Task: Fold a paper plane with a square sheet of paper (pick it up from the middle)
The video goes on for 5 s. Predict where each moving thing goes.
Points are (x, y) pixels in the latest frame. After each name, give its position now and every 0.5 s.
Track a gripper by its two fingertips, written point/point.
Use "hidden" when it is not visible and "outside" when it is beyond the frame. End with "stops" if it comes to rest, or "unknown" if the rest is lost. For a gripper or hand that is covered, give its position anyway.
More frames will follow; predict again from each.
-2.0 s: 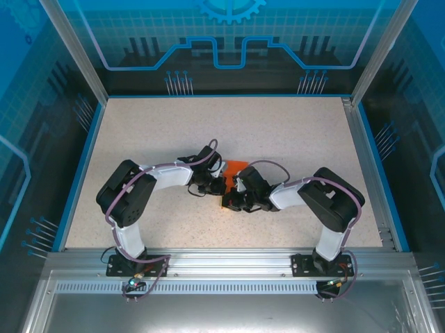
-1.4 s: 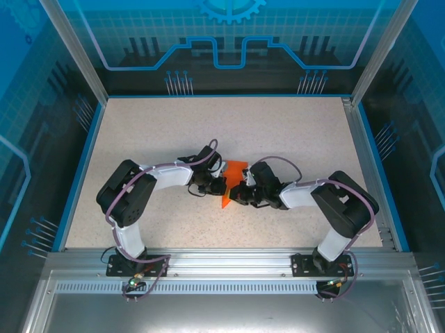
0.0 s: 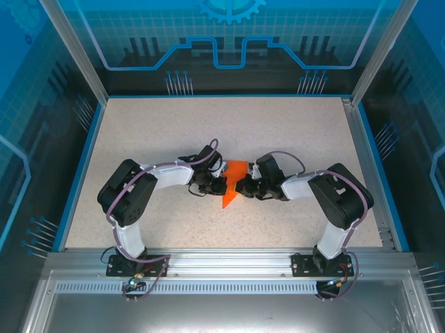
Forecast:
robot's left gripper: (224, 193)/(224, 193) (224, 193)/(224, 193) (224, 193)/(224, 193) (224, 193)/(224, 193) (224, 193)/(224, 193) (223, 193)/(224, 193) (220, 192)/(225, 193) (228, 185)/(231, 184) (234, 197)/(236, 196) (228, 203)/(230, 202) (228, 203)/(230, 203)
robot's right gripper: (235, 190)/(235, 190) (238, 186)/(238, 186) (239, 184)/(239, 184) (244, 178)/(244, 178) (244, 183)/(244, 183) (239, 181)/(239, 181) (238, 187)/(238, 187) (238, 186)/(238, 186) (238, 186)/(238, 186) (238, 186)/(238, 186) (234, 183)/(235, 184)

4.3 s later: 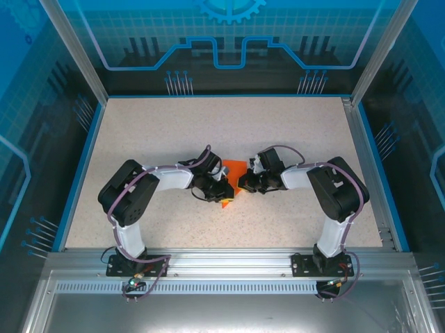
robot's left gripper: (231, 200)/(234, 199) (228, 203)/(230, 203) (228, 203)/(230, 203) (225, 206)/(227, 206) (219, 211)/(221, 211) (227, 198)/(230, 198) (227, 201)/(228, 201) (227, 201)/(228, 201) (227, 201)/(227, 201) (226, 201)/(227, 201) (223, 204)/(224, 204)
robot's right gripper: (238, 186)/(238, 186) (238, 185)/(239, 186) (232, 187)/(232, 187) (234, 189)/(234, 189) (234, 190)/(234, 190) (234, 190)/(234, 190) (234, 187)/(234, 187) (234, 191)/(234, 191) (239, 188)/(239, 188) (249, 180)/(249, 180) (249, 176)/(251, 177)

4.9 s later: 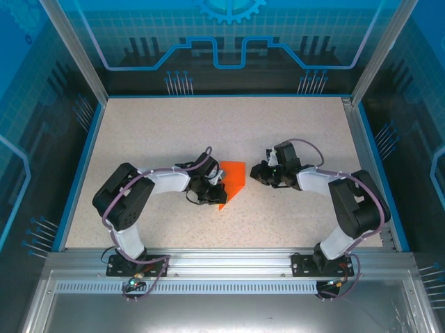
robot's left gripper: (224, 203)/(225, 203) (222, 200)/(225, 200) (224, 186)/(228, 186) (222, 186)/(226, 186) (222, 187)/(225, 187) (220, 189)/(224, 189) (219, 189)/(223, 189) (220, 191)/(224, 191) (219, 192)/(223, 191) (217, 191)/(221, 191) (221, 192)/(232, 193)
robot's right gripper: (250, 175)/(252, 176) (249, 182)/(254, 185) (246, 183)/(253, 187) (241, 184)/(247, 188) (234, 179)/(241, 183) (233, 176)/(239, 180) (232, 174)/(237, 177) (236, 177)/(236, 178) (236, 180)/(238, 181) (233, 174)/(236, 175) (232, 175)/(235, 177)

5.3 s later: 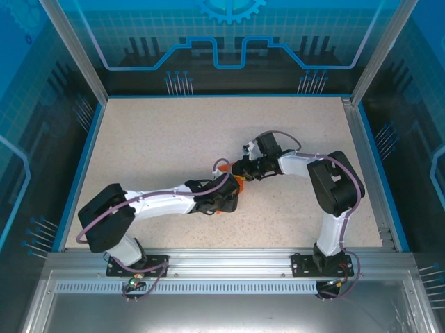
robot's right gripper: (231, 174)/(234, 176) (230, 174)/(234, 176) (231, 175)/(234, 176) (231, 174)/(234, 176) (232, 174)/(235, 176) (244, 166)/(251, 169) (243, 178)/(247, 180) (231, 186)/(232, 187) (227, 183)/(228, 183) (225, 186)/(226, 186) (226, 186)/(227, 186)

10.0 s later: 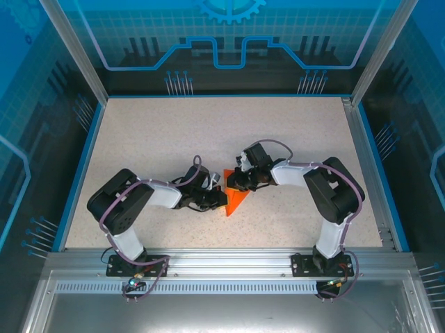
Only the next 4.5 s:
robot's left gripper: (228, 204)/(228, 204) (228, 204)/(228, 204) (227, 205)/(229, 204) (228, 206)/(228, 206) (229, 207)/(229, 207) (229, 208)/(230, 208) (229, 211)/(230, 210) (229, 211)/(230, 211) (229, 214)/(229, 214) (228, 215)/(229, 215)

